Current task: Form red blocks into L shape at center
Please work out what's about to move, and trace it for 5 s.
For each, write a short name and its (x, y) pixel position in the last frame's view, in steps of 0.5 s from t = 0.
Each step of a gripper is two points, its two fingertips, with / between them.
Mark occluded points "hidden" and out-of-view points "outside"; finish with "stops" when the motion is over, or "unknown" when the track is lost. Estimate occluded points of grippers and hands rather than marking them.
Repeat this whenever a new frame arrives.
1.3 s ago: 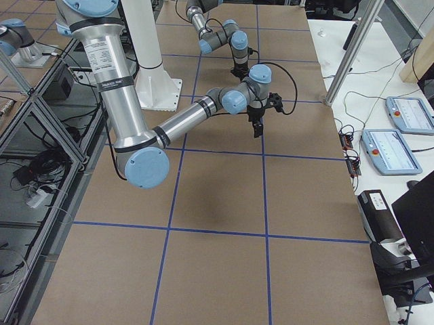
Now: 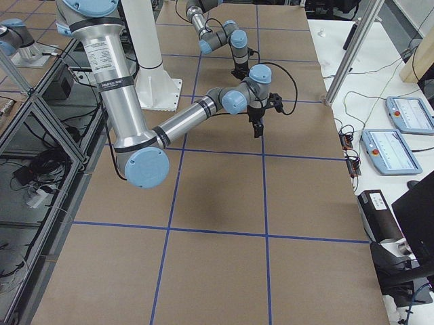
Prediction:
robot's left gripper: (243, 83)/(243, 83) (244, 82)/(244, 82) (244, 83)/(244, 83) (249, 80)/(249, 80) (261, 67)/(261, 67) (267, 45)/(268, 45) (265, 14)/(268, 20) outside outside outside outside
robot's right gripper: (251, 122)/(256, 137) (251, 123)/(256, 137) (251, 123)/(256, 137) (252, 122)/(257, 137) (259, 121)/(264, 136) (269, 130)/(274, 146) (270, 160)/(276, 179) (264, 176)/(268, 198) (254, 186)/(256, 209) (241, 196)/(241, 220) (235, 203)/(234, 227)

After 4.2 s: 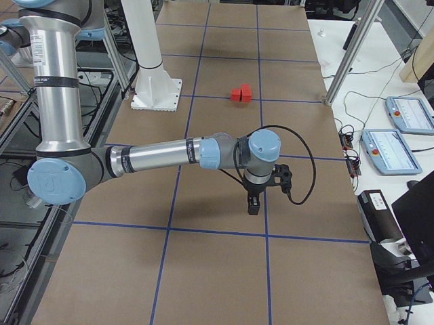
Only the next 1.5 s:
robot's right gripper: (249, 189)/(250, 211) (237, 202)/(236, 225) (235, 203)/(234, 227) (237, 201)/(237, 224)

